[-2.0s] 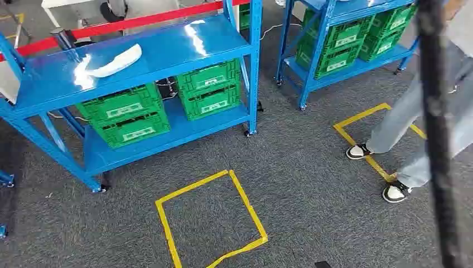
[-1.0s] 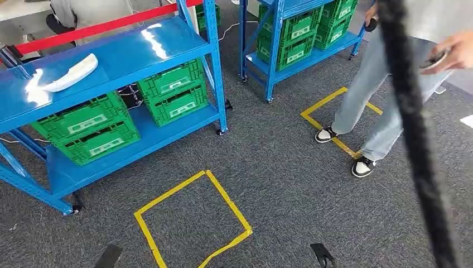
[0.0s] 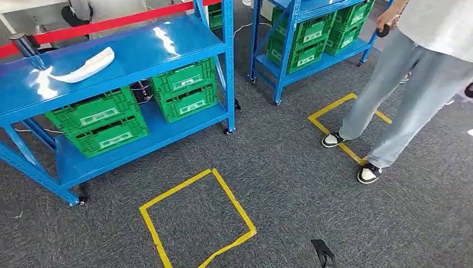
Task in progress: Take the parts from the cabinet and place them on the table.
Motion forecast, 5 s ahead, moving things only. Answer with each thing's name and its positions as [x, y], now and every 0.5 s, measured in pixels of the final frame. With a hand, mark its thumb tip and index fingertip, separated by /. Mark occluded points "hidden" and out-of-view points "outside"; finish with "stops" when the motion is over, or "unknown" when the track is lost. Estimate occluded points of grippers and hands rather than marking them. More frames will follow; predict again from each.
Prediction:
white curved plastic part: [86, 67] [97, 63] [106, 59] [105, 58] [107, 58] [109, 56] [102, 62] [104, 68] [102, 77] [100, 85] [97, 95]
left robot hand: outside outside outside [68, 102]/[56, 67] [52, 96]/[36, 58] [44, 90]/[27, 55] [34, 94]/[14, 57] [27, 98]/[4, 65] [30, 97]/[7, 66] [33, 97]/[11, 66] [37, 96]/[16, 67]
human hand on the left: [380, 30]/[387, 28] [391, 33]/[400, 31] [400, 35]/[410, 33] [400, 35]/[409, 33] [401, 36]/[411, 35] [406, 38]/[415, 36] [409, 31]/[419, 30] [417, 42]/[429, 41] [427, 49]/[439, 47] [437, 55]/[450, 53] [448, 62]/[460, 61]

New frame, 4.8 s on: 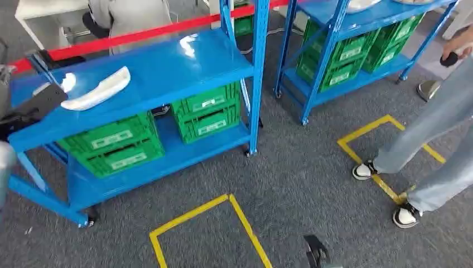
white curved plastic part: [99, 90] [95, 102] [91, 113] [94, 126] [94, 137] [89, 148] [84, 159] [85, 163] [89, 163] [93, 164] [95, 165]
left robot hand: [35, 96]/[13, 67] [40, 96]/[19, 67] [44, 95]/[25, 68] [42, 99]/[23, 71] [42, 107]/[24, 79] [47, 118]/[33, 92] [51, 130]/[41, 105] [70, 149]/[65, 126] [98, 172]/[99, 151] [114, 179]/[112, 150] [125, 181]/[120, 144]
human hand on the left: [443, 59]/[457, 57] [456, 67]/[464, 66] [468, 74]/[471, 75] outside outside outside outside outside outside outside outside

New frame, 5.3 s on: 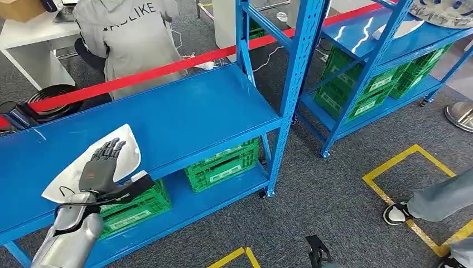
white curved plastic part: [95, 166] [95, 166] [96, 166] [82, 168] [62, 173] [63, 174] [67, 168] [69, 164] [66, 164] stops
left robot hand: [130, 180]/[125, 141] [132, 177]/[129, 137] [129, 177]/[122, 138] [106, 186]/[95, 157] [84, 193]/[71, 171] [90, 184]/[69, 157] [55, 135]/[22, 110] [71, 152]/[53, 126] [94, 187]/[92, 160] [92, 188]/[87, 158] [88, 185]/[85, 159]

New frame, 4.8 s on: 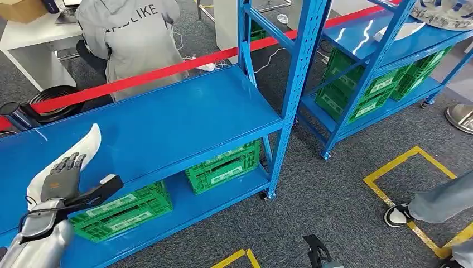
white curved plastic part: [66, 167] [66, 168] [68, 169] [75, 114] [73, 68] [44, 63] [24, 85] [18, 105] [11, 120] [3, 130] [2, 135]
left robot hand: [90, 187]/[85, 155] [86, 183]/[86, 165] [85, 180]/[86, 166] [70, 126]/[68, 113] [51, 88]/[49, 77] [28, 93]/[21, 77] outside outside outside outside outside
human hand on the left: outside outside outside outside outside outside outside outside outside [451, 70]/[465, 67] [432, 60]/[448, 58]

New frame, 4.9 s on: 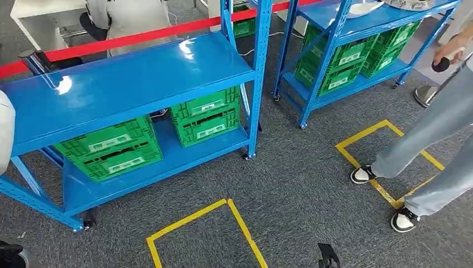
white curved plastic part: [2, 133] [0, 144] hidden [0, 152] [0, 142] [2, 140] [3, 137] [3, 134] [1, 134] hidden hidden
human hand on the left: [435, 63]/[451, 61] [420, 46]/[436, 43] [400, 37]/[414, 33] [385, 27]/[397, 23] [377, 21]/[388, 19] [367, 10]/[376, 7] [358, 3]/[366, 2] [368, 4]/[377, 2] [416, 15]/[426, 12] outside outside

